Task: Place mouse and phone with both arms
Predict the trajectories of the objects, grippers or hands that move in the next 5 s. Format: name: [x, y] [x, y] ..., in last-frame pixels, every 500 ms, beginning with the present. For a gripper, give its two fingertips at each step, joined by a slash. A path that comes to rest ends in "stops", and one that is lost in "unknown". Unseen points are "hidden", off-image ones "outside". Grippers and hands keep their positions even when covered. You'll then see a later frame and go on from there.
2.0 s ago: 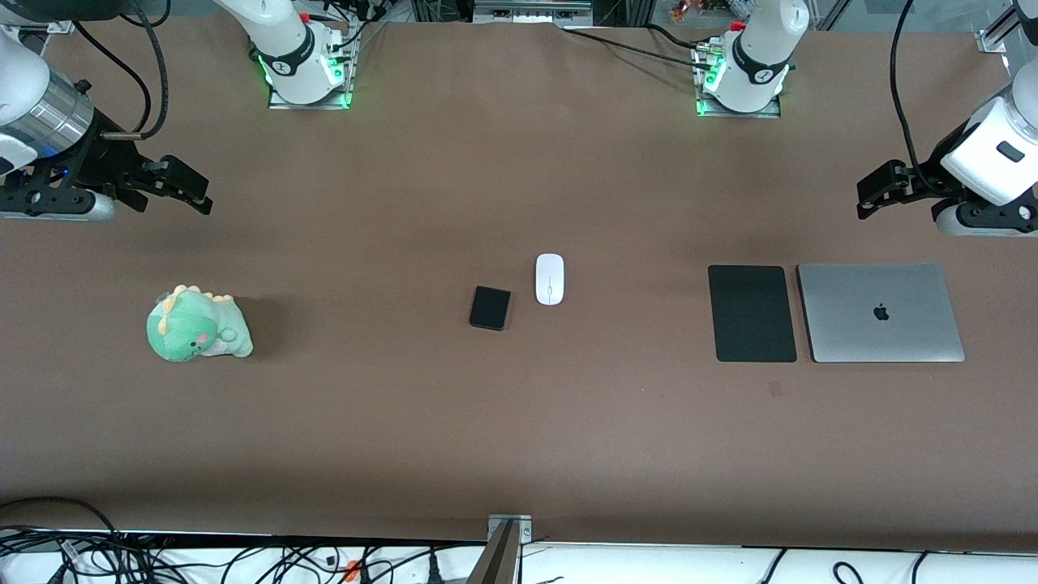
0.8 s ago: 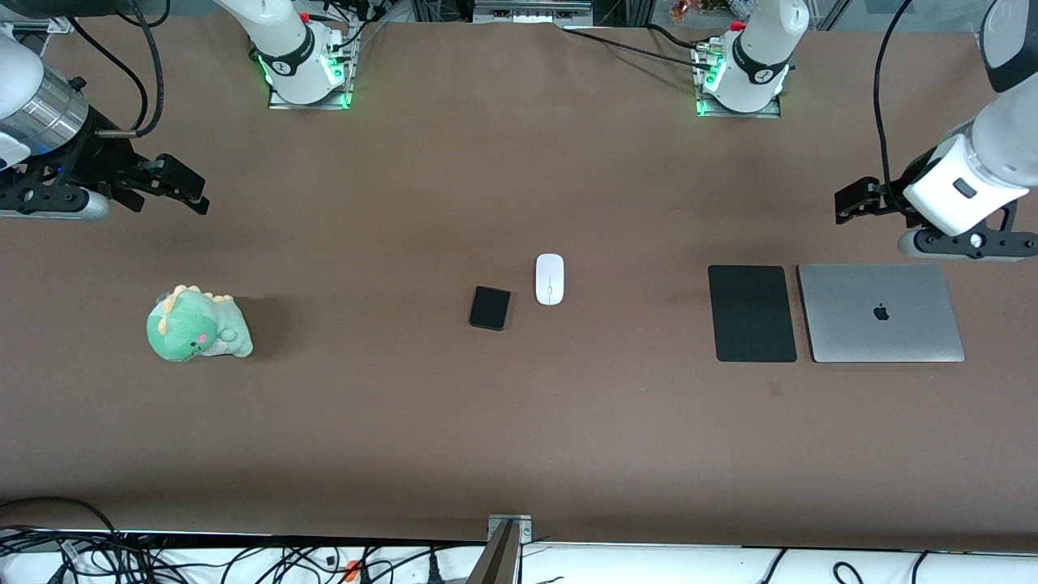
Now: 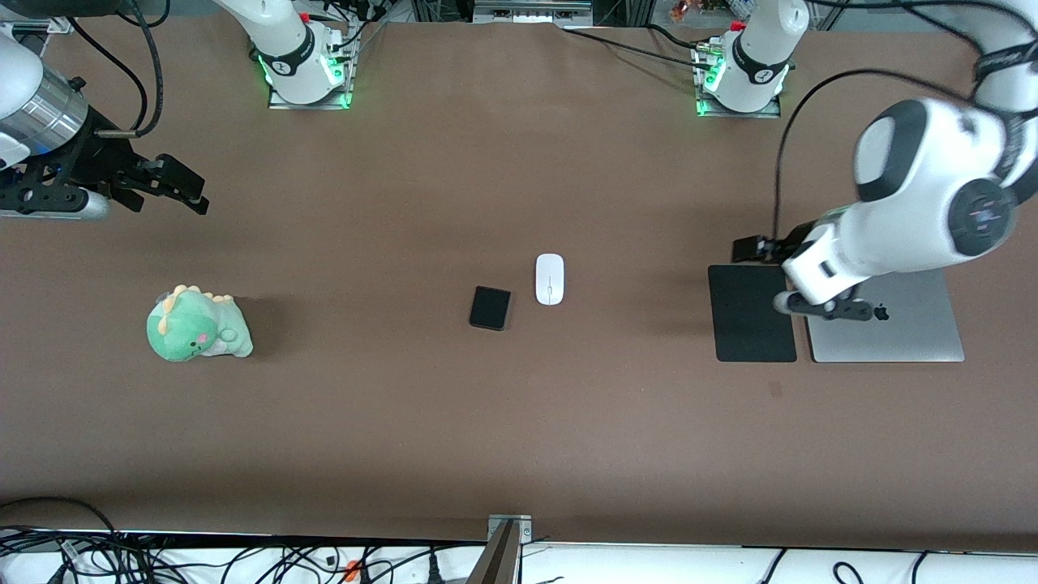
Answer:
white computer mouse: [550, 279] [550, 279] hidden [550, 279] [567, 283] [586, 286] [658, 297] [747, 311] stops
robot's left gripper: [734, 256]/[783, 263] [594, 280]/[640, 278] [538, 277]/[580, 280] [527, 277]/[568, 281] [527, 278]/[560, 280] [552, 288]/[580, 288] [684, 286]/[717, 284] [763, 310]/[793, 313] [734, 317]/[761, 319] [732, 313]/[758, 316] [727, 312]/[767, 316]
robot's right gripper: [143, 207]/[202, 209] [143, 207]/[202, 209] [143, 207]/[203, 209] [145, 208]/[204, 211] [148, 208]/[207, 211] [173, 215]/[232, 216] [284, 262]/[337, 268] [395, 283]/[441, 295] [457, 295]/[499, 309] [462, 302]/[503, 314] [463, 303]/[503, 313]

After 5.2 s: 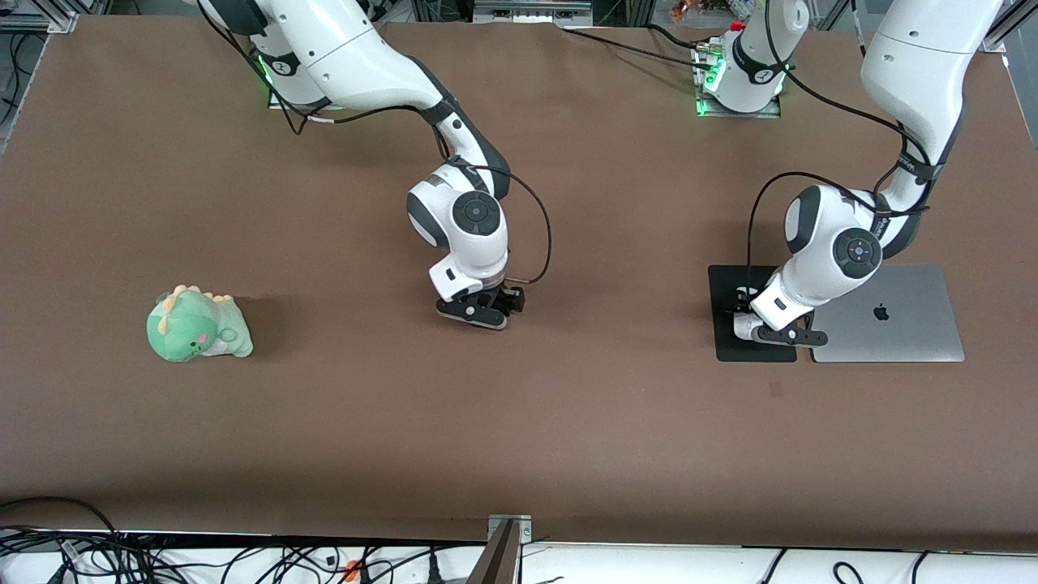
small black phone: [490, 308] [490, 308] [490, 308] [480, 311] [466, 316] [429, 323] [379, 331] [328, 339] [307, 342] stops
robot's left gripper: [728, 313]/[769, 317] [765, 295]/[813, 300] [823, 264]/[885, 269] [848, 258]/[914, 262] [875, 250]/[946, 251] [869, 215]/[941, 218] [865, 212]/[937, 216] stops
robot's right gripper: [465, 302]/[506, 312] [472, 299]/[512, 307] [469, 302]/[510, 308] [472, 303]/[506, 309] [463, 311]/[496, 316] [382, 326]/[420, 326] [299, 340]/[336, 336] [288, 341]/[323, 338] [281, 342]/[322, 339] [248, 340]/[296, 336] [178, 281]/[234, 277]

